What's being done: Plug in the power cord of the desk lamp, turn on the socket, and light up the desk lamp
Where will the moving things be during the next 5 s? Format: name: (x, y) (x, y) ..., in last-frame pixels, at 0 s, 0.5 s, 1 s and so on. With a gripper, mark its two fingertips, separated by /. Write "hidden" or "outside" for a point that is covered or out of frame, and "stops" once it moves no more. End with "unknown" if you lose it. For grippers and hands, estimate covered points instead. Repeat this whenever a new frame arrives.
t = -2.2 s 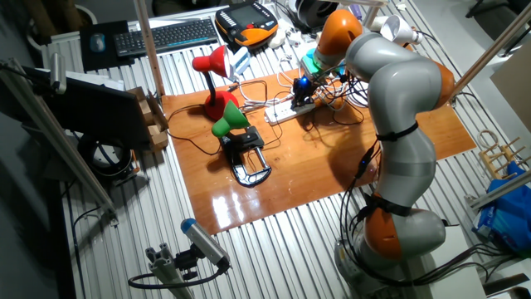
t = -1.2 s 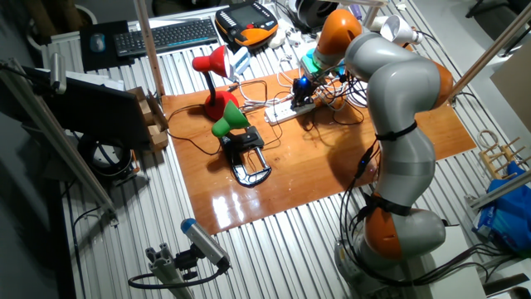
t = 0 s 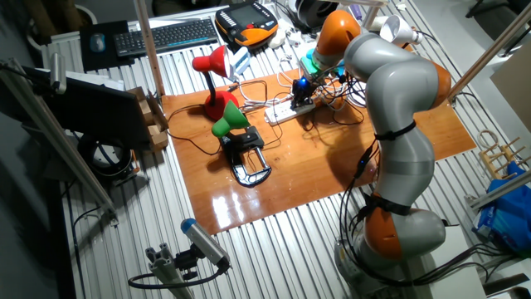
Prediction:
gripper: (292, 106)/(293, 108) (292, 106)/(293, 108) (292, 106)/(293, 108) (292, 107)/(293, 109) (292, 107)/(293, 109) (292, 107)/(293, 109) (292, 107)/(293, 109) (292, 107)/(293, 109) (291, 106)/(293, 110) (291, 103)/(294, 108) (292, 95)/(295, 100)

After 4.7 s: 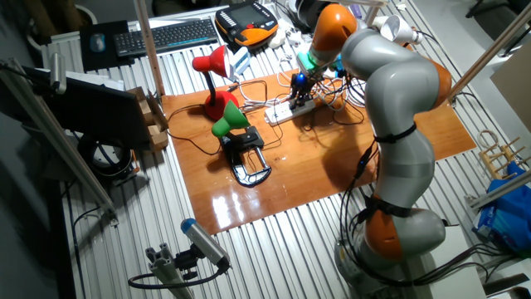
gripper: (291, 99)/(294, 104) (293, 92)/(296, 97) (296, 94)/(296, 94) (294, 93)/(294, 93) (290, 93)/(290, 93) (288, 93)/(288, 93) (288, 96)/(288, 96) stops

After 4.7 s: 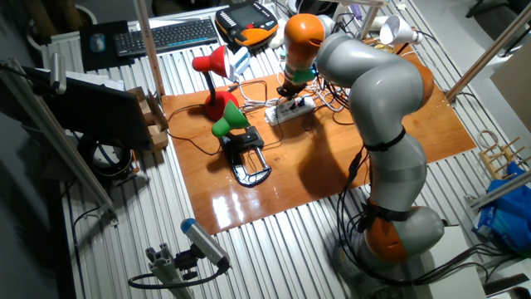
gripper: (288, 99)/(288, 99) (287, 100)/(287, 100) (288, 101)/(288, 101) (287, 101)/(287, 101) (287, 102)/(287, 102) (287, 103)/(287, 103) (287, 103)/(287, 103) (287, 104)/(287, 104) (287, 99)/(287, 99) (281, 93)/(281, 93) (273, 92)/(273, 92)

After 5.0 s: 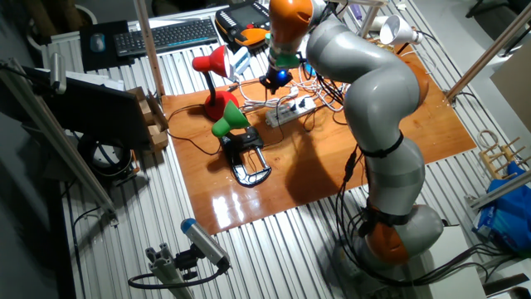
gripper: (272, 93)/(272, 93) (269, 100)/(269, 100) (272, 107)/(272, 107) (272, 108)/(272, 108) (272, 108)/(272, 108) (272, 108)/(272, 108) (271, 112)/(271, 112) (268, 119)/(268, 119) (267, 123)/(267, 123) stops

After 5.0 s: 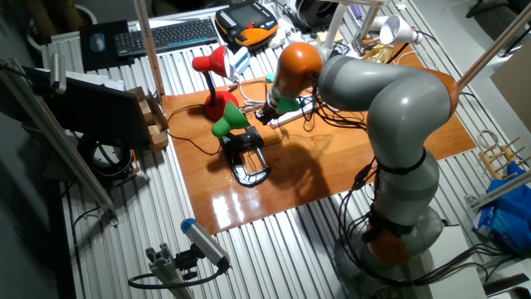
gripper: (264, 123)/(264, 123) (261, 126)/(261, 126) (261, 129)/(261, 129) (259, 132)/(259, 132) (256, 134)/(256, 134) (255, 136)/(255, 136) stops

